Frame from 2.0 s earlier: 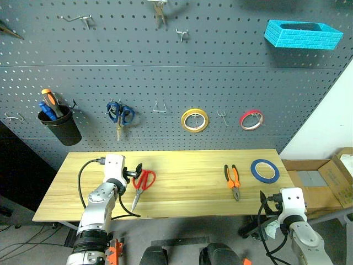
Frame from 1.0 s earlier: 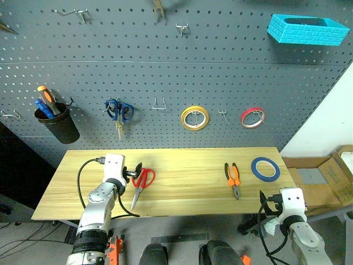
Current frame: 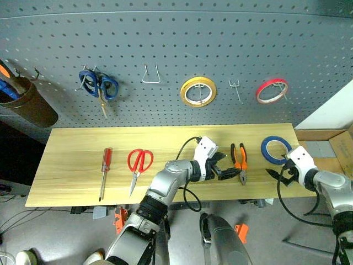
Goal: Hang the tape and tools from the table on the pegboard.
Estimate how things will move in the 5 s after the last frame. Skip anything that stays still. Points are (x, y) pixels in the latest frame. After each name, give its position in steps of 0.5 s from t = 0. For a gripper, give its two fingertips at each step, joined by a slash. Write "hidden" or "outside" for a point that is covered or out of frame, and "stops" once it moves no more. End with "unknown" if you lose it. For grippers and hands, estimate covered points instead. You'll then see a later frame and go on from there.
blue tape roll: (276, 150) (279, 147) (279, 148) (279, 149) (273, 149) (261, 116) (246, 119) (245, 109) (238, 113) (231, 111) (229, 109)
orange and black pliers: (240, 163) (242, 160) (242, 160) (242, 160) (239, 163) (237, 169) stops
red-handled scissors: (138, 169) (138, 166) (139, 166) (139, 167) (138, 171) (140, 176) stops
red-handled screwdriver: (105, 171) (104, 168) (105, 168) (105, 169) (106, 173) (110, 177) stops
left gripper: (242, 170)/(226, 155) (237, 174)/(222, 158) (238, 171)/(223, 155) (235, 166)/(219, 150) (212, 157)/(196, 142) (207, 143)/(189, 129) (212, 141)/(194, 127) (220, 138)/(201, 124) (218, 138)/(200, 124) (217, 138)/(199, 124) (216, 142)/(198, 129)
right gripper: (265, 169)/(282, 156) (263, 163)/(279, 152) (269, 158)/(277, 152) (270, 156)/(273, 153) (255, 161)/(260, 155) (242, 133)/(248, 126) (232, 137)/(237, 130) (234, 127)/(238, 120) (228, 130)/(231, 124) (223, 129)/(225, 122) (222, 134)/(226, 125)

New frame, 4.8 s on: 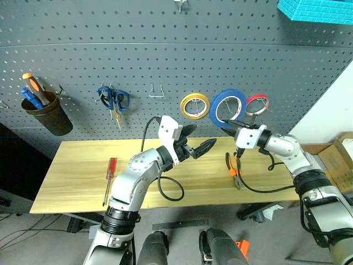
blue tape roll: (228, 109) (231, 109) (232, 109) (230, 101) (233, 96) (231, 94) (231, 93) (235, 98) (240, 103) (243, 104) (243, 105)
orange and black pliers: (234, 170) (236, 171) (238, 170) (238, 165) (240, 161) (240, 159) (228, 151) (202, 101) (176, 47) (176, 44) (176, 48)
red-handled scissors: (139, 177) (142, 176) (143, 175) (141, 171) (140, 168) (138, 167) (138, 167) (141, 168) (145, 168) stops
red-handled screwdriver: (110, 178) (112, 177) (113, 176) (110, 173) (107, 169) (105, 169) (104, 170) hidden hidden hidden (115, 168)
left gripper: (217, 139)/(198, 125) (216, 149)/(197, 136) (215, 162)/(197, 148) (212, 173)/(195, 157) (210, 177)/(192, 162) (211, 177)/(193, 162) (204, 173)/(186, 159) (177, 147)/(154, 138) (151, 117)/(124, 114) (171, 120)/(147, 116) (178, 121)/(156, 115)
right gripper: (220, 128)/(222, 120) (227, 148)/(235, 134) (234, 170)/(248, 151) (232, 165)/(247, 150) (229, 154)/(243, 143) (233, 156)/(242, 147) (219, 153)/(231, 144) (192, 104)/(211, 94) (164, 51)/(190, 41) (163, 45)/(190, 37) (163, 46)/(189, 40)

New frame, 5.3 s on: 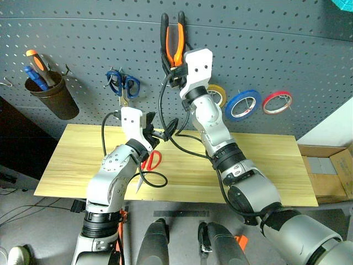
blue tape roll: (243, 105) (242, 105) (242, 105) (240, 104) (237, 102) (236, 99) (238, 98) (239, 98) (239, 98) (238, 102) (237, 107)
orange and black pliers: (174, 52) (172, 65) (170, 74) (167, 73) (164, 71) (162, 68) (162, 67) (162, 67) (162, 67) (164, 72) (167, 77)
red-handled scissors: (146, 168) (147, 168) (146, 168) (145, 168) (143, 167) (143, 166) (143, 165) (142, 163) (140, 155) (128, 127) (116, 99)
left gripper: (178, 118)/(156, 112) (177, 115)/(154, 109) (179, 122)/(157, 116) (174, 142)/(151, 137) (158, 165)/(132, 162) (151, 172)/(125, 169) (148, 173)/(129, 171) (141, 169)/(137, 168) (141, 161)/(137, 160) (132, 137)/(128, 136) (124, 113)/(119, 113)
right gripper: (161, 50)/(187, 43) (161, 64)/(184, 57) (164, 91)/(187, 78) (177, 136)/(197, 116) (189, 184)/(199, 157) (188, 186)/(196, 158) (189, 183)/(197, 156) (189, 180)/(197, 153) (190, 170)/(203, 142) (192, 154)/(208, 127) (194, 139)/(213, 112)

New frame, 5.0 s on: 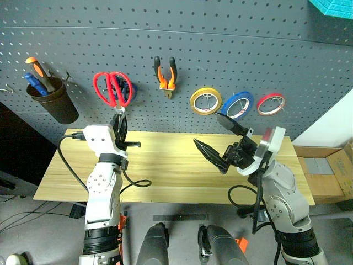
blue tape roll: (237, 107) (234, 109) (230, 107) (236, 99) (240, 93) (240, 90) (240, 93) (239, 102) (241, 104) stops
orange and black pliers: (167, 77) (168, 80) (163, 79) (161, 68) (158, 61) (156, 57) (159, 59) (167, 69) (169, 71) (171, 72) (171, 72)
red-handled scissors: (116, 99) (117, 103) (120, 103) (114, 93) (102, 87) (101, 84) (108, 84) (120, 91) stops
red-handled screwdriver: hidden hidden (114, 172) (110, 167) (110, 165) (113, 164) (110, 152) (71, 109) (52, 62) (35, 26) (22, 37)
left gripper: (124, 113)/(119, 113) (139, 119)/(120, 118) (133, 154)/(108, 153) (122, 157)/(96, 157) (122, 153)/(102, 152) (121, 147)/(111, 147) (117, 136)/(109, 136) (74, 93)/(67, 93) (55, 43)/(48, 44) (36, 5)/(29, 6) (18, 15)/(12, 16)
right gripper: (194, 139)/(213, 112) (195, 140)/(215, 114) (179, 155)/(199, 128) (155, 161)/(172, 134) (154, 162)/(168, 134) (157, 164)/(171, 137) (162, 154)/(177, 127) (161, 128)/(180, 100) (153, 114)/(176, 87) (148, 103)/(174, 77) (150, 105)/(176, 80)

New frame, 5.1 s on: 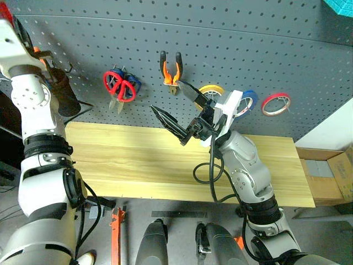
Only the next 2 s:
orange and black pliers: (172, 72) (172, 73) (175, 73) (174, 76) (172, 80)
red-handled scissors: (118, 91) (122, 92) (124, 91) (126, 93) (128, 97)
red-handled screwdriver: (19, 39) hidden hidden hidden (51, 88)
left gripper: (15, 17)/(8, 18) (31, 39)/(10, 46) (56, 34)/(16, 36) (98, 67)/(58, 64) (146, 131)/(117, 130)
right gripper: (151, 105)/(176, 80) (152, 105)/(178, 80) (157, 111)/(180, 85) (184, 128)/(207, 108) (225, 151)/(250, 144)

